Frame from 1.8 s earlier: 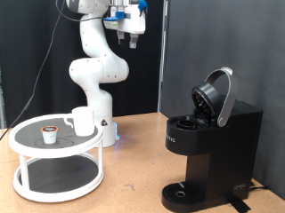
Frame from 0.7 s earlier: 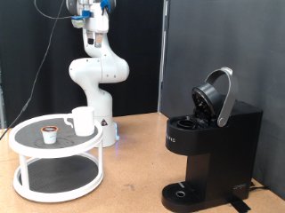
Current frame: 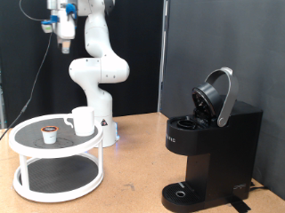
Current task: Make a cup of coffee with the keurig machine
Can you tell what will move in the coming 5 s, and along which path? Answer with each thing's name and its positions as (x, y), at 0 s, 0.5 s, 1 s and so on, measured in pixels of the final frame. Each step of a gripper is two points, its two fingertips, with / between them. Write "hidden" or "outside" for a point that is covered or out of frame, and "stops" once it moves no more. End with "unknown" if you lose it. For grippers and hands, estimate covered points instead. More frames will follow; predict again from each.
white coffee pod with orange rim: (49, 134) (49, 134) (49, 134) (49, 134) (49, 134) (49, 134) (49, 134) (49, 134) (50, 132) (52, 127) (53, 120)
gripper: (61, 49)/(64, 53) (52, 51)/(54, 54) (49, 66)/(50, 70) (46, 90)/(47, 96) (48, 109)/(48, 117) (49, 120)/(50, 127) (50, 126)/(50, 133) (48, 130)/(49, 137) (48, 133)/(49, 137) (50, 133)/(50, 135) (52, 120)/(53, 123)

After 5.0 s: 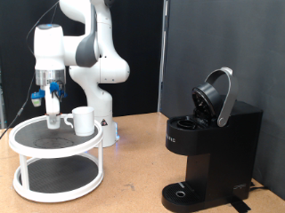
white coffee pod with orange rim: (53, 120) (51, 102) (66, 91) (80, 79) (105, 61) (127, 63) (140, 65) (155, 69) (170, 77) (172, 80) (177, 92)
gripper: (52, 120)/(53, 123) (50, 103)/(51, 105) (66, 92)/(67, 93) (79, 81)/(79, 81) (108, 62)/(108, 61) (129, 67)/(131, 67) (134, 64)/(135, 64) (153, 71)/(155, 72) (168, 79)/(171, 80) (170, 82)/(173, 83) (179, 94)/(183, 96)

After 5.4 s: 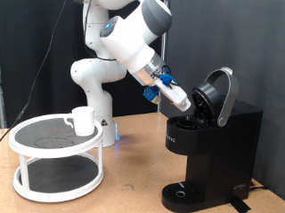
white coffee pod with orange rim: (181, 102) (184, 112) (185, 117) (185, 118) (185, 119) (186, 120) (186, 120) (186, 120) (187, 122) stops
gripper: (179, 102)/(183, 105) (181, 114)/(185, 117) (184, 116)/(187, 119) (182, 118)/(186, 121) (180, 116)/(188, 124) (184, 106)/(194, 113) (179, 95)/(190, 104) (177, 101)/(186, 111) (176, 111)/(184, 122) (176, 108)/(187, 116) (177, 101)/(187, 107)

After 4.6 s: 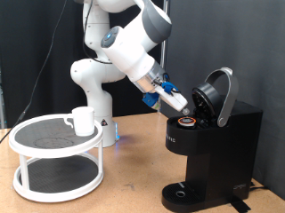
gripper: (175, 105)/(185, 113) (177, 98)/(186, 103) (175, 77)/(183, 80) (178, 55)/(185, 55) (188, 42)/(197, 41) (207, 37)/(219, 35) (217, 37)/(232, 37) (223, 45)/(239, 47) (232, 46)/(249, 47) (236, 52)/(252, 54) (233, 57)/(244, 59)

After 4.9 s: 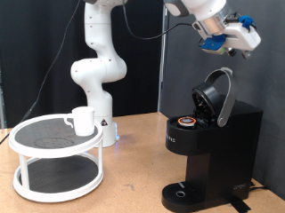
black Keurig lid with silver handle: (215, 97) (215, 97) (214, 97) (213, 97) (207, 99) (201, 104) (199, 109) (197, 114) (196, 116) stops
gripper: (234, 55)/(246, 57) (232, 65)/(233, 65) (230, 67)/(230, 67) (227, 66)/(227, 66) (212, 67)/(212, 67) (193, 79)/(193, 79) (184, 86)/(184, 86) (173, 102)/(173, 102) (169, 114)/(169, 114) (169, 122)/(169, 122) (169, 123)/(169, 123)

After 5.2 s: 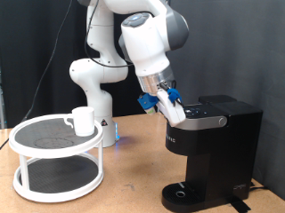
gripper: (172, 124)/(172, 124) (172, 114)/(172, 114) (180, 98)/(180, 98) (172, 97)/(172, 97) (161, 95)/(161, 95) (153, 93)/(153, 93) (138, 88)/(138, 88) (135, 87)/(135, 87) (113, 90)/(113, 90) (100, 89)/(100, 89) (92, 83)/(92, 83)

